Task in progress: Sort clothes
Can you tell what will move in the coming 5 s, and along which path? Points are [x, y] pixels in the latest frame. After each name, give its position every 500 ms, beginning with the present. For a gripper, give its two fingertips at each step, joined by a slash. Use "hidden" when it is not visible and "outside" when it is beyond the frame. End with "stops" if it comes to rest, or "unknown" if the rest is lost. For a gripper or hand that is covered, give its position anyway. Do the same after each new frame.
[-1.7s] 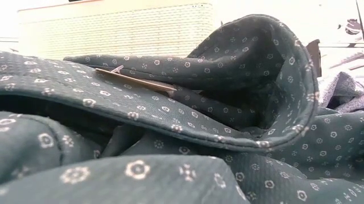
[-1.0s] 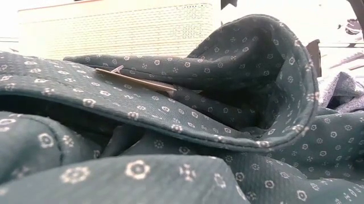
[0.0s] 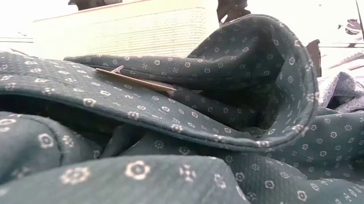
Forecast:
cream perforated plastic basket: [125, 43] [142, 55] [149, 60] stops
robot's left gripper: [108, 71]/[108, 71] [107, 74]/[107, 73] [100, 73]/[109, 72] [95, 45]/[104, 42] outside outside outside outside [82, 1]/outside [93, 11]/outside outside
robot's right gripper: [213, 27]/[219, 33] [222, 34]/[225, 38] [240, 32]/[243, 38] [249, 39]/[256, 46] [252, 8]/[259, 20] outside/[263, 15] [308, 16]/[296, 40] [280, 2]/[273, 28] [269, 27]/[269, 50] [260, 29]/[262, 47] [291, 56]/[297, 60]

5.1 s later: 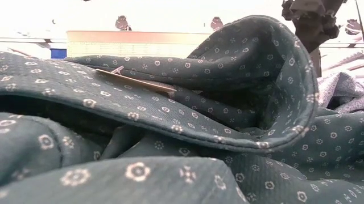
robot's left gripper: outside outside [79, 31]/[81, 5] [67, 79]/[70, 67] [75, 74]/[76, 70] [94, 31]/[95, 29] [82, 76]/[82, 64] [78, 84]/[78, 83] outside outside outside
robot's right gripper: [291, 57]/[296, 60] [272, 37]/[274, 47] [274, 44]/[276, 54] [275, 45]/[276, 54] [278, 47]/[278, 55] [276, 45]/[276, 54] [275, 45]/[276, 54] [276, 45]/[276, 54] [256, 16]/[256, 32] outside outside

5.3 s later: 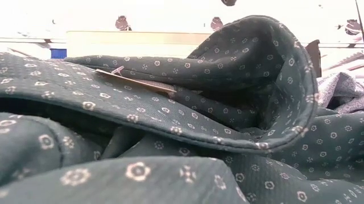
red cloth: hidden hidden [192, 13] [187, 31] hidden hidden hidden hidden hidden hidden hidden
robot's left gripper: outside outside outside outside [117, 17]/[122, 3] [108, 11]/outside [64, 27]/[68, 12] [53, 85]/[62, 79] [69, 117]/[78, 113] [69, 79]/[69, 79] [88, 5]/[89, 3]
robot's right gripper: outside outside outside [174, 32]/[174, 32] [169, 49]/[169, 49] [174, 42]/[179, 48] outside/[194, 2] outside/[210, 14] outside/[215, 9] outside/[218, 7] outside/[218, 7]

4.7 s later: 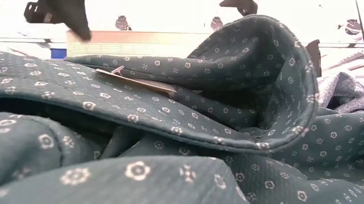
dark red garment with tag: hidden hidden hidden hidden hidden [179, 20] [195, 6] [197, 3] [200, 2] [197, 10] [189, 24]
robot's left gripper: [88, 39]/[88, 39] [78, 25]/[83, 17] [55, 102]/[79, 93] [75, 118]/[98, 113] [87, 66]/[88, 66] outside outside outside outside outside outside
robot's right gripper: outside/[218, 7] outside/[219, 6] outside/[222, 5] outside/[226, 10] outside/[227, 11] outside outside outside outside outside [188, 14]/[188, 14]

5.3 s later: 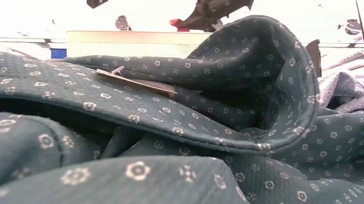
pale pink leaf-print garment: hidden hidden hidden hidden hidden hidden hidden hidden hidden [80, 39] [136, 35]
robot's left gripper: outside outside outside [84, 4]/outside [61, 9]/[61, 3] [23, 48]/[26, 46] [6, 53]/[18, 50] [0, 90]/[18, 96] [10, 88]/[10, 89] outside outside
robot's right gripper: [179, 29]/[179, 29] [170, 59]/[171, 59] [171, 51]/[177, 58] outside/[188, 1] outside [230, 25]/[230, 40] [232, 22]/[230, 37] [232, 23]/[230, 38] [232, 23]/[230, 39] outside/[213, 8] outside

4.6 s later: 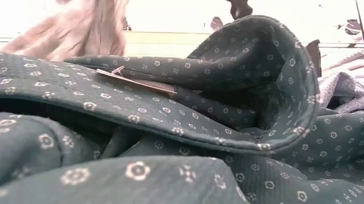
pale pink leaf-print garment: [80, 39] [150, 34] [160, 32] [166, 31] [181, 30] [216, 25] [220, 30] [204, 15] [175, 20] [151, 33] hidden
robot's right gripper: outside outside outside outside outside outside outside outside outside [146, 21]/[146, 21] [149, 66]/[149, 66]

